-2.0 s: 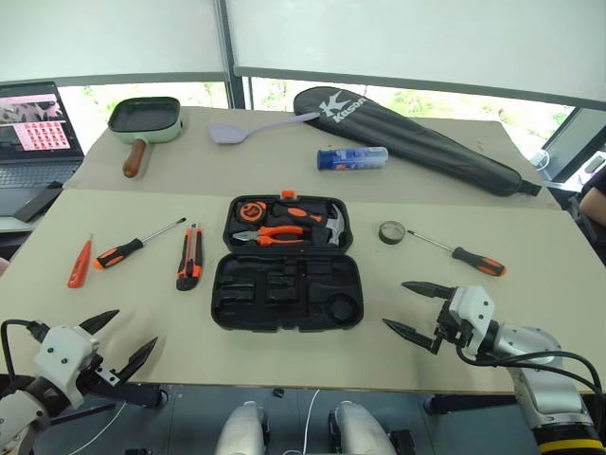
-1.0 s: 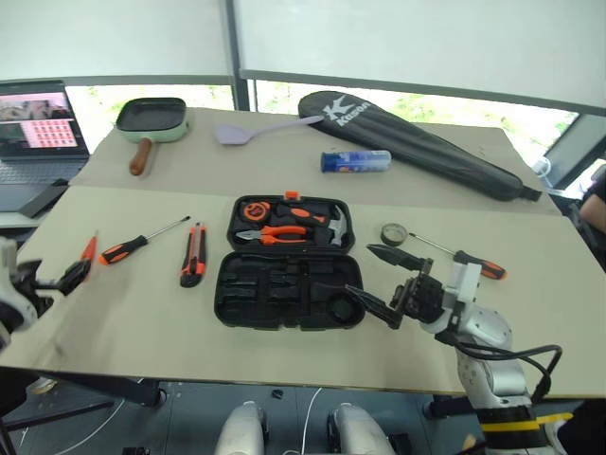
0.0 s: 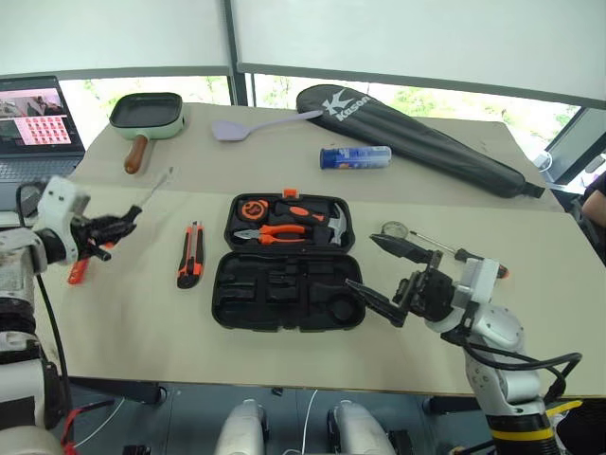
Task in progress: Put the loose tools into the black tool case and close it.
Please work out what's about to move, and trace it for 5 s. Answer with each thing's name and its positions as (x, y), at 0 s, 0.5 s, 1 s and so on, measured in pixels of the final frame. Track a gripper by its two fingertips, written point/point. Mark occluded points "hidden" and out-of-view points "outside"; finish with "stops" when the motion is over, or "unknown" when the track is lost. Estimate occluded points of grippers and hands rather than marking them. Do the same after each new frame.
black and orange screwdriver: (131, 214) (246, 236) (278, 263) (280, 263) (282, 262) (282, 262) (281, 264) (275, 264) stops
black and orange screwdriver: (464, 256) (464, 256) (464, 256) (464, 256) (464, 256) (464, 256) (464, 256) (464, 256) (464, 256) (466, 255) (460, 235)
orange voltage tester pen: (80, 263) hidden (85, 258) (86, 258) (90, 256) (93, 255) (92, 256) (89, 260) (82, 264) (82, 264) (67, 272)
left gripper: (129, 217)/(136, 226) (242, 230)/(241, 246) (263, 258)/(260, 270) (269, 258)/(265, 270) (277, 256)/(275, 264) (283, 256)/(282, 262) (277, 260)/(277, 273) (217, 264)/(226, 310) (233, 262)/(241, 310) (247, 257)/(258, 306) (214, 254)/(231, 296)
right gripper: (369, 235)/(346, 279) (401, 250)/(381, 296) (405, 274)/(391, 319) (399, 271)/(384, 315) (396, 268)/(381, 311) (396, 265)/(379, 307) (420, 276)/(400, 313) (531, 311)/(497, 337) (498, 240)/(472, 267) (476, 256)/(466, 268) (471, 235)/(467, 249)

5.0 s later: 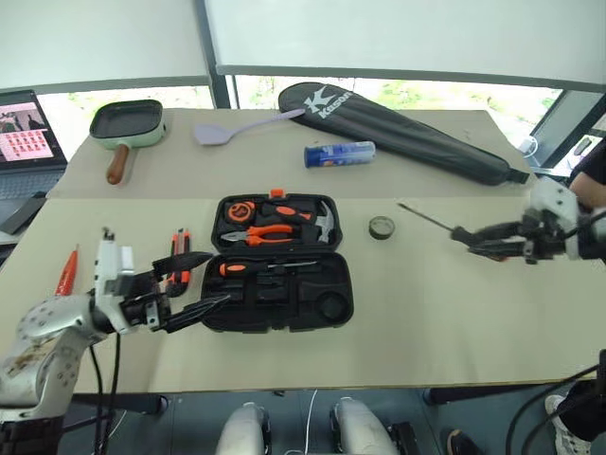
black and orange screwdriver: (460, 235) (295, 271) (306, 272) stops
orange voltage tester pen: (67, 272) (85, 258) (78, 263) (78, 263) (78, 263) (78, 263) (78, 263) (78, 263) (78, 263) (83, 259) (136, 259)
left gripper: (214, 254)/(231, 296) (192, 272)/(213, 311) (196, 281)/(215, 321) (196, 281)/(216, 321) (193, 273)/(216, 310) (192, 274)/(216, 310) (169, 277)/(199, 312) (5, 374)/(44, 358) (16, 280)/(63, 269) (71, 265)/(93, 263) (133, 260)/(139, 265)
right gripper: (471, 235)/(467, 249) (309, 264)/(312, 282) (315, 264)/(317, 279) (314, 264)/(315, 281) (300, 264)/(300, 271) (292, 267)/(292, 274) (292, 262)/(290, 274) (369, 267)/(361, 311) (343, 209)/(329, 264) (327, 214)/(317, 269) (337, 225)/(329, 277)

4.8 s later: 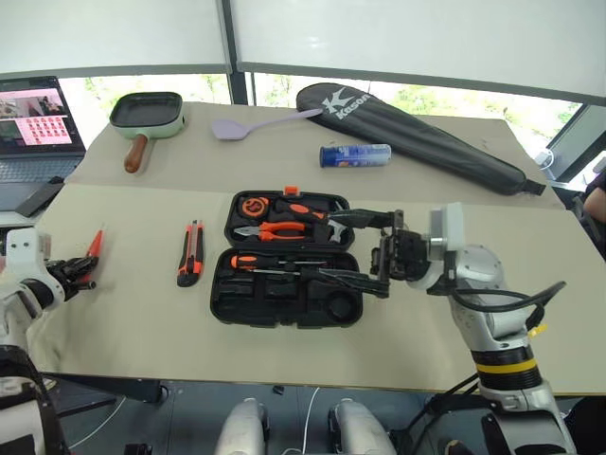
orange voltage tester pen: (91, 253) (205, 267) (254, 276) (254, 280) (253, 280) (256, 280) (256, 280) (256, 280) stops
left gripper: (89, 258)/(98, 259) (198, 263)/(200, 275) (244, 268)/(244, 285) (244, 272)/(244, 288) (248, 268)/(247, 281) (259, 264)/(257, 271) (265, 271)/(263, 275) (258, 273)/(260, 278) (211, 268)/(227, 273) (163, 263)/(194, 268) (153, 258)/(189, 261)
right gripper: (326, 215)/(316, 269) (353, 241)/(347, 290) (362, 255)/(358, 301) (361, 258)/(357, 303) (360, 261)/(356, 307) (358, 268)/(354, 314) (356, 271)/(352, 316) (357, 268)/(352, 312) (365, 260)/(358, 306) (372, 252)/(364, 299) (373, 244)/(364, 293)

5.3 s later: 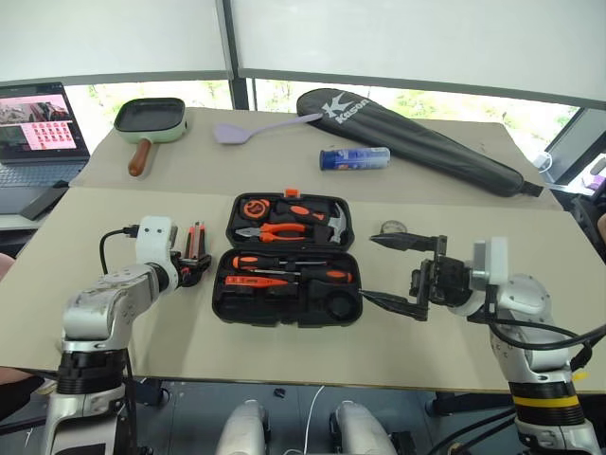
orange and black utility knife: (193, 255) (226, 275) (262, 298) (272, 304) stops
left gripper: (182, 256)/(210, 257) (214, 270)/(225, 285) (246, 285)/(247, 315) (261, 289)/(253, 315) (267, 289)/(260, 316) (269, 292)/(266, 297) (281, 296)/(278, 301) (278, 290)/(277, 301) (226, 252)/(234, 283) (219, 243)/(230, 286) (236, 245)/(248, 289)
right gripper: (369, 238)/(359, 291) (371, 253)/(366, 309) (373, 271)/(373, 329) (371, 275)/(369, 330) (368, 273)/(366, 327) (365, 272)/(362, 325) (365, 272)/(360, 324) (383, 274)/(374, 321) (455, 272)/(433, 304) (420, 224)/(404, 258) (386, 227)/(379, 254)

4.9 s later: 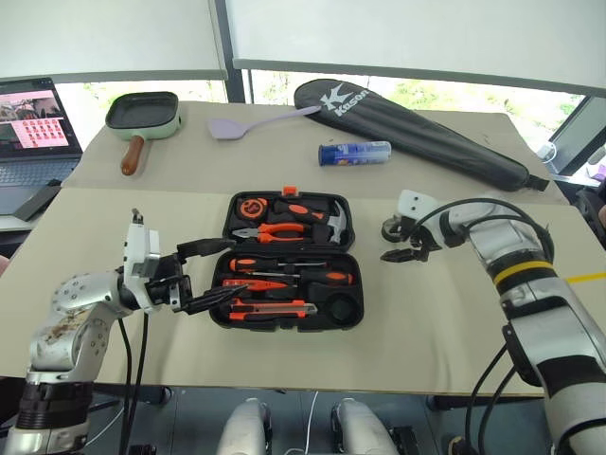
black tool case: (289, 263) (289, 263) (289, 263) (289, 263) (289, 263) (290, 266) (293, 274) (301, 289) (301, 289) (301, 289) (300, 282)
black and orange screwdriver: (275, 264) (275, 264) (275, 264) (275, 264) (275, 265) (276, 267) (278, 276) (284, 291) (284, 291) (284, 291) (283, 286)
black and orange screwdriver: (309, 275) (309, 275) (309, 275) (309, 275) (309, 276) (310, 280) (312, 290) (321, 304) (321, 304) (321, 304) (319, 299)
orange voltage tester pen: (260, 282) (260, 282) (260, 282) (260, 282) (260, 283) (260, 286) (262, 297) (268, 314) (268, 314) (268, 314) (267, 308)
orange and black utility knife: (275, 306) (275, 306) (275, 306) (275, 306) (274, 308) (274, 312) (275, 323) (283, 342) (283, 342) (283, 342) (282, 337)
roll of black tape: (392, 231) (386, 227) (359, 279) (346, 302) (344, 308) (344, 313) (347, 325) (360, 340) (360, 340) (360, 340) (358, 334)
left gripper: (237, 243)/(249, 285) (234, 254)/(243, 301) (235, 287)/(237, 341) (232, 290)/(234, 344) (228, 275)/(232, 315) (231, 263)/(232, 284) (237, 258)/(235, 263) (211, 263)/(224, 277) (241, 245)/(241, 251) (243, 250)/(243, 256) (240, 244)/(240, 251)
right gripper: (386, 226)/(380, 258) (383, 230)/(378, 240) (357, 284)/(352, 297) (344, 306)/(347, 330) (341, 300)/(353, 333) (347, 278)/(353, 295) (356, 267)/(358, 273) (401, 265)/(391, 280) (367, 244)/(367, 250) (357, 254)/(357, 260) (356, 246)/(356, 253)

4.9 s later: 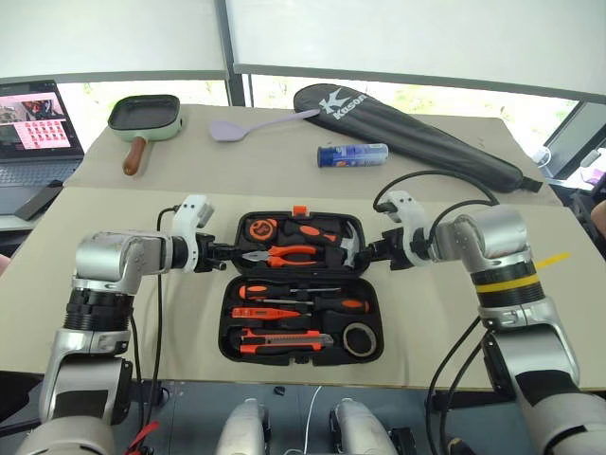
black tool case: (301, 289) (294, 251) (290, 282) (291, 296) (289, 299) (295, 293) (296, 283) (295, 274) stops
black and orange screwdriver: (284, 291) (278, 266) (275, 273) hidden hidden hidden hidden hidden hidden hidden hidden
black and orange screwdriver: (321, 304) (312, 279) (309, 285) hidden hidden hidden hidden hidden hidden hidden hidden
orange voltage tester pen: (268, 314) (262, 287) (259, 294) hidden hidden hidden hidden hidden hidden hidden hidden
orange and black utility knife: (283, 342) (276, 314) (273, 320) hidden hidden hidden hidden hidden hidden hidden hidden
roll of black tape: (360, 340) (349, 311) (345, 317) hidden hidden hidden hidden hidden hidden hidden hidden
left gripper: (242, 249)/(242, 256) (230, 222)/(232, 229) (210, 254)/(222, 274) (184, 258)/(198, 274) (219, 254)/(220, 261) (228, 268)/(227, 275) (250, 260)/(250, 266) (278, 245)/(278, 249) (308, 248)/(308, 253) stops
right gripper: (355, 252)/(355, 259) (361, 223)/(361, 230) (373, 251)/(361, 259) (390, 286)/(383, 301) (373, 350)/(372, 356) (349, 325)/(349, 329) (353, 313)/(353, 317) (364, 310)/(364, 314) (342, 309)/(342, 312) (336, 303)/(336, 306) (333, 299)/(333, 303)

